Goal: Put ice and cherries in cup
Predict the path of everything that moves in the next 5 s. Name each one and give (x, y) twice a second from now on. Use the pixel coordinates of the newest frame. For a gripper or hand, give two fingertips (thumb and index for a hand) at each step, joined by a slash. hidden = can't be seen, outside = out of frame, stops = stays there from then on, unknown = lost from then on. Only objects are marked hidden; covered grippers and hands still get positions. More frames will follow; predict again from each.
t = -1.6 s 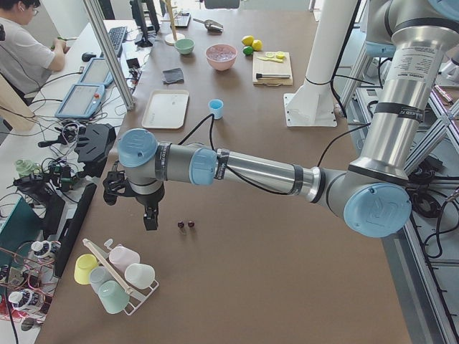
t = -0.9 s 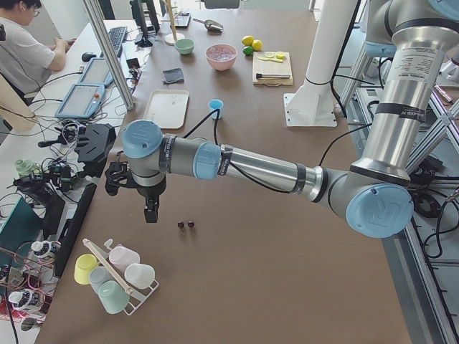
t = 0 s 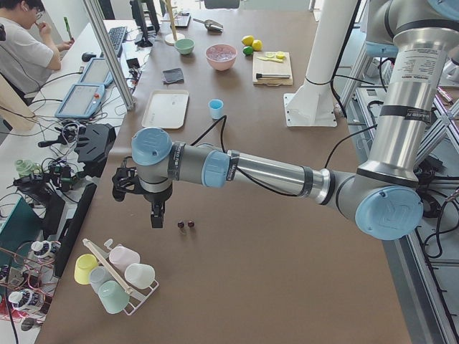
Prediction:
person's left hand: (41, 26)/(39, 22) (41, 26)/(38, 23) (41, 27)/(38, 24) (42, 27)/(38, 24) (42, 27)/(39, 23) (42, 27)/(39, 24) (42, 28)/(39, 25) (57, 37)/(59, 36) (65, 43)/(72, 43) stops
robot's left gripper: (159, 223)/(162, 197) (156, 221)/(160, 195) (151, 214)/(157, 188) (153, 212)/(160, 186) (154, 213)/(161, 187) (153, 212)/(160, 186) (154, 212)/(162, 187) (157, 214)/(165, 188) stops
robot's right gripper: outside (202, 1)/outside (205, 18)/(203, 11) (210, 35)/(207, 28) (216, 51)/(212, 42) (219, 55)/(215, 45) (220, 57)/(216, 48) (221, 59)/(217, 50) (221, 61)/(216, 53) stops

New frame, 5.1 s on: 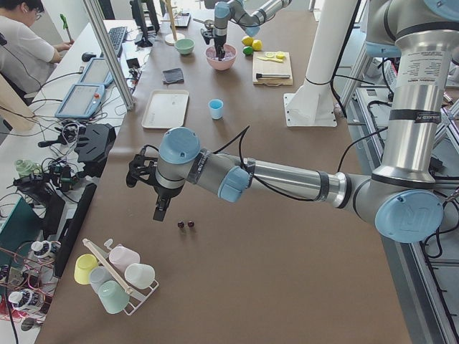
clear ice cube: (220, 58) (216, 55) (212, 52) (208, 51) (207, 64) (206, 77) (205, 87) hidden hidden hidden hidden
green-handled reacher tool: (67, 27) (66, 27) (66, 27) (66, 27) (66, 27) (67, 27) (67, 28) (70, 28) (72, 29) (71, 30) (56, 19)
person's left hand: (66, 44)/(72, 43) (66, 43)/(72, 43) (66, 43)/(72, 42) (67, 43)/(72, 42) (67, 43)/(72, 42) (67, 43)/(72, 42) (67, 42)/(72, 41) (66, 38)/(71, 37) (66, 34)/(70, 32) (62, 34)/(65, 31) (57, 32)/(60, 29)
person's right hand: outside outside outside (32, 24)/(32, 21) (35, 28)/(35, 25) (37, 32)/(38, 29) (42, 35)/(44, 32) (53, 35)/(57, 34) (64, 36)/(70, 37) (68, 36)/(73, 32) (60, 34)/(64, 30)
robot's left gripper: (159, 215)/(167, 190) (159, 215)/(167, 190) (159, 216)/(167, 190) (159, 216)/(167, 190) (159, 215)/(167, 189) (160, 216)/(168, 190) (160, 217)/(168, 191) (161, 219)/(168, 193) (163, 221)/(171, 195) (166, 223)/(174, 197) (167, 223)/(175, 198)
robot's right gripper: (218, 59)/(216, 54) (214, 54)/(214, 52) (211, 50)/(210, 48) (205, 45)/(204, 43) (198, 52)/(198, 50) (199, 70)/(198, 68) (205, 88)/(204, 86) (211, 95)/(209, 93) (213, 97)/(209, 92) (210, 89)/(204, 83) (197, 72)/(194, 67)

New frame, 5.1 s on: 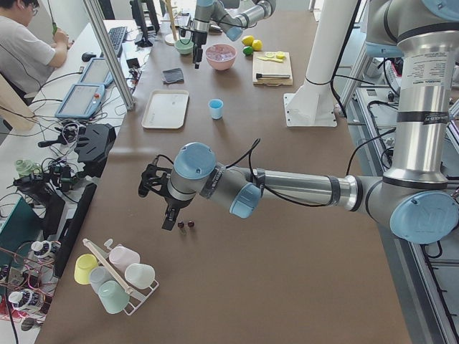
green-handled reacher tool: (52, 16) (55, 15) (65, 17) (75, 20) (79, 21) stops
person's left hand: (56, 32)/(59, 29) (60, 30)/(64, 27) (63, 30)/(68, 28) (66, 32)/(72, 29) stops
person's right hand: (57, 33)/(61, 29) (62, 30)/(70, 28) (65, 31)/(73, 29) (69, 32)/(76, 30) stops
robot's left gripper: (167, 223)/(175, 198) (165, 221)/(174, 196) (163, 217)/(173, 192) (163, 214)/(174, 190) (165, 215)/(177, 191) stops
robot's right gripper: (194, 66)/(192, 61) (196, 50)/(195, 45) (208, 45)/(207, 38) (217, 48)/(216, 41) (220, 52)/(219, 46) (222, 55)/(221, 49) stops

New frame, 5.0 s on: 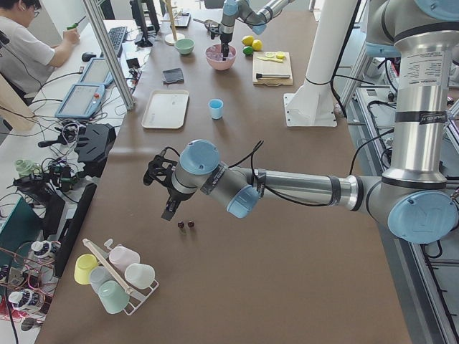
clear ice cube: (224, 59) (221, 57) (218, 54) (214, 53) (203, 57) (194, 64) (196, 82) (207, 93) (214, 100) (217, 102) hidden
robot's left gripper: (167, 214)/(178, 190) (168, 210)/(178, 187) (168, 210)/(178, 186) (168, 210)/(179, 187) (169, 209)/(179, 186) (168, 207)/(178, 183) (168, 206)/(178, 183) stops
robot's right gripper: (222, 58)/(221, 50) (221, 58)/(220, 52) (220, 56)/(219, 51) (212, 49)/(212, 44) (201, 48)/(200, 43) (191, 61)/(190, 57) (195, 81)/(192, 76) (205, 92)/(202, 87) (213, 98)/(209, 94) (215, 99)/(211, 95) (215, 96)/(208, 88)

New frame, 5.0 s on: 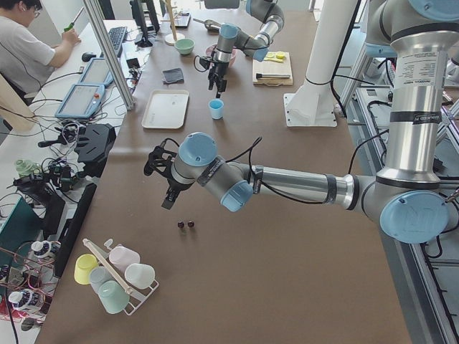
pair of dark red cherries: (186, 226) (186, 226) (186, 226) (186, 226) (186, 226) (186, 226) (186, 226) (186, 226) (183, 220) (171, 201) (171, 172)
green-handled reacher tool: (76, 18) (77, 19) (78, 19) (78, 20) (77, 19) (77, 19) (76, 17) (75, 16) (69, 15) (53, 13) (47, 14)
person's left hand: (66, 32)/(72, 29) (66, 32)/(73, 29) (66, 32)/(73, 29) (67, 32)/(74, 29) (67, 32)/(73, 29) (67, 32)/(73, 29) (66, 32)/(72, 28) (65, 32)/(71, 28) (62, 32)/(68, 29) (55, 34)/(60, 31) (52, 38)/(57, 35)
person's right hand: (69, 32)/(75, 31) (69, 32)/(75, 31) (69, 32)/(76, 31) (70, 32)/(76, 31) (70, 32)/(75, 31) (70, 32)/(75, 31) (69, 32)/(74, 31) (67, 32)/(73, 30) (65, 32)/(71, 31) (59, 35)/(65, 34) (56, 37)/(63, 37)
robot's left gripper: (167, 202)/(178, 180) (162, 192)/(172, 170) (156, 185)/(165, 163) (156, 199)/(164, 178) (163, 220)/(168, 199) (173, 223)/(178, 204) (180, 227)/(185, 210) (181, 231)/(186, 216) (182, 225)/(184, 220) (170, 209)/(172, 204) (160, 161)/(162, 156)
robot's right gripper: (215, 96)/(208, 88) (200, 74)/(195, 67) (187, 45)/(184, 39) (183, 18)/(183, 12) (191, 9)/(190, 3) (197, 7)/(196, 0) stops

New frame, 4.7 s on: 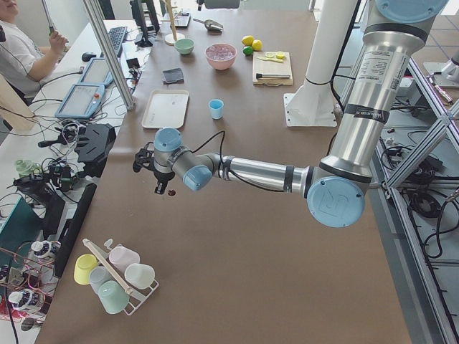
pair of dark red cherries: (166, 193) (175, 156) (184, 119) (195, 99) (211, 100) hidden hidden hidden hidden hidden hidden
green-handled reacher tool: (47, 13) (47, 14) (48, 15) (49, 17) (50, 21) (58, 26) (68, 32) (68, 35) (69, 38) (69, 40) (69, 42)
person's left hand: (52, 35)/(56, 32) (53, 40)/(57, 37) (54, 45)/(58, 43) (55, 47)/(60, 46) (56, 47)/(61, 46) (58, 47)/(63, 46) (60, 47)/(65, 47) (61, 47)/(66, 47) (61, 47)/(66, 47) (42, 30)/(44, 28) (27, 23)/(27, 18)
person's right hand: (56, 36)/(62, 36) (57, 37)/(63, 37) (58, 39)/(64, 39) (59, 41)/(65, 41) (60, 45)/(66, 45) (62, 49)/(68, 49) (64, 53)/(71, 53) stops
robot's left gripper: (163, 192)/(165, 187) (161, 137)/(163, 131) (173, 103)/(175, 98) (193, 93)/(194, 88) (209, 93)/(210, 88) (210, 96)/(211, 91) (208, 97)/(212, 82) (193, 105)/(197, 88) (175, 134)/(181, 116) (167, 175)/(171, 154) (164, 208)/(165, 185)

